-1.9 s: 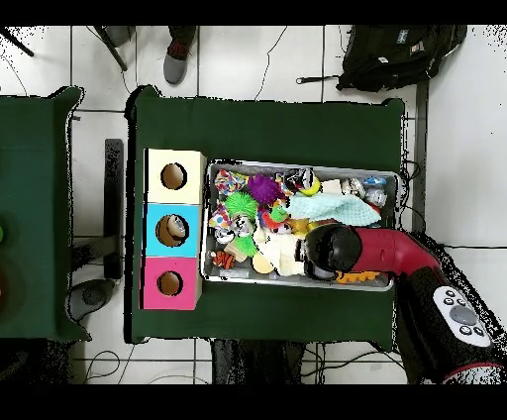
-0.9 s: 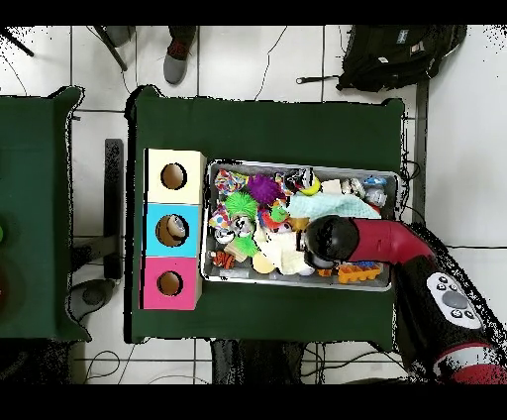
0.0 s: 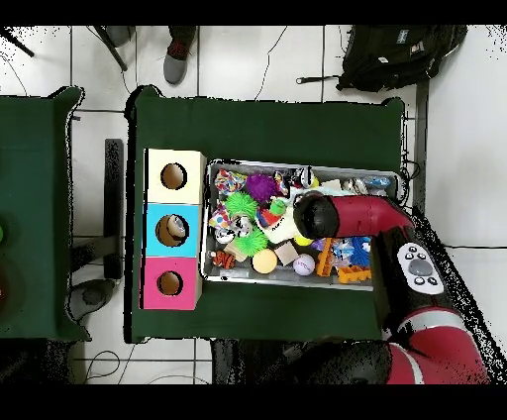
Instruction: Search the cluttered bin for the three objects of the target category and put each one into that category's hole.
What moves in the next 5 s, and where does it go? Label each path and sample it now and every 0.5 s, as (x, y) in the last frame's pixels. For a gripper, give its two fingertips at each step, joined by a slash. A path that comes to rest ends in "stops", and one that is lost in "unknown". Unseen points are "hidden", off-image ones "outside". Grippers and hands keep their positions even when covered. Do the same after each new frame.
cream cloth: (288, 221) (289, 219) (291, 223) (295, 228) (299, 232) stops
gripper: (314, 199)/(314, 199) (317, 200)/(317, 200) (322, 204)/(322, 204) (335, 212)/(335, 212) (345, 218)/(345, 218) (344, 219)/(344, 219) (337, 213)/(337, 213) (338, 212)/(338, 212) (352, 216)/(352, 216) (349, 219)/(359, 223) (345, 219)/(361, 226)

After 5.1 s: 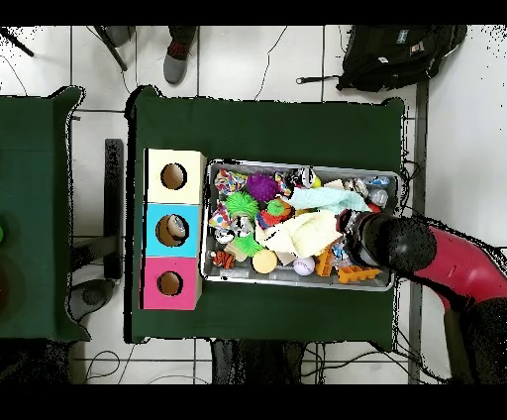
gripper: (345, 219)/(360, 225) (343, 219)/(357, 225) (336, 223)/(351, 229) (331, 227)/(346, 232) (334, 227)/(348, 232) (338, 228)/(352, 233) (337, 232)/(352, 237) (333, 236)/(347, 239) (335, 235)/(349, 239) (339, 234)/(353, 238) (341, 233)/(355, 238)

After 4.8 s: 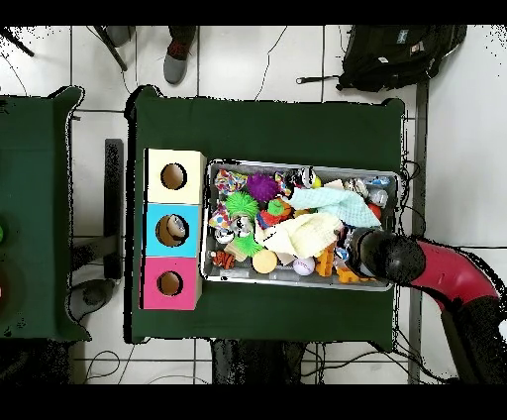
gripper: (341, 234)/(355, 238) (338, 233)/(352, 237) (336, 234)/(350, 237) (335, 234)/(349, 237) (342, 235)/(342, 235) (342, 235)/(342, 235) (341, 234)/(341, 234) (335, 237)/(335, 237) (330, 239)/(330, 239) stops

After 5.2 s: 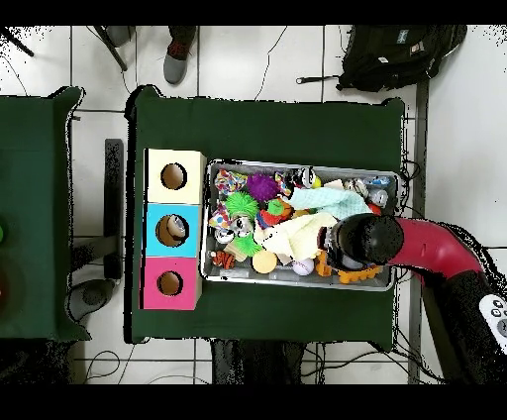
gripper: (331, 243)/(331, 243) (325, 242)/(341, 245) (331, 245)/(347, 248) (338, 252)/(353, 255) (329, 259)/(343, 261) (328, 260)/(340, 262) (328, 260)/(340, 262) (326, 257)/(338, 259) (322, 246)/(335, 247) (321, 239)/(335, 240) (320, 237)/(333, 239)

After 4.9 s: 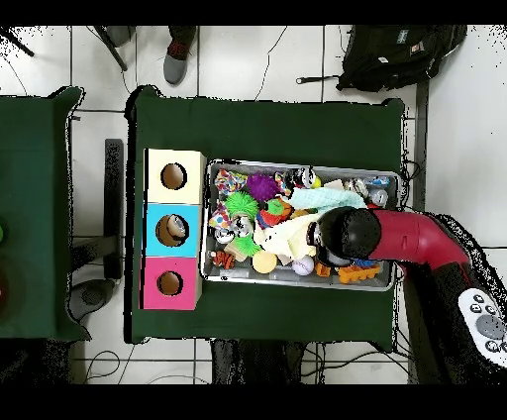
gripper: (321, 237)/(334, 238) (316, 236)/(328, 238) (301, 234)/(313, 237) (275, 233)/(287, 235) (249, 233)/(261, 234) (221, 232)/(233, 233) (207, 223)/(220, 224) (206, 221)/(218, 223) (206, 221)/(218, 224) (205, 215)/(217, 219) (202, 214)/(214, 218)

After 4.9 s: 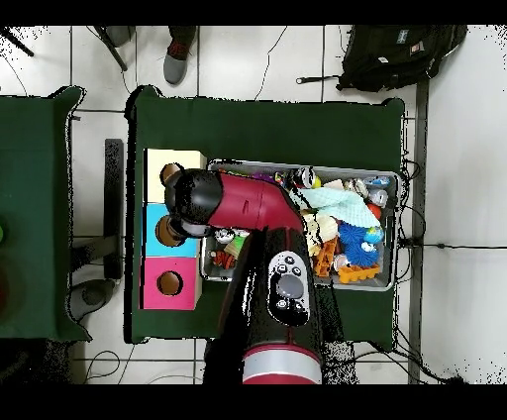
crushed blue and silver can: hidden hidden hidden hidden hidden hidden hidden hidden (169, 223) (167, 229) (168, 238)
gripper: (203, 214)/(216, 218) (189, 215)/(202, 219) (171, 217)/(183, 222) (178, 215)/(190, 220) (199, 215)/(210, 221) (200, 215)/(211, 221) (186, 218)/(198, 223) (172, 223)/(184, 228) (169, 228)/(181, 232) (167, 231)/(179, 236) (165, 239)/(175, 246)

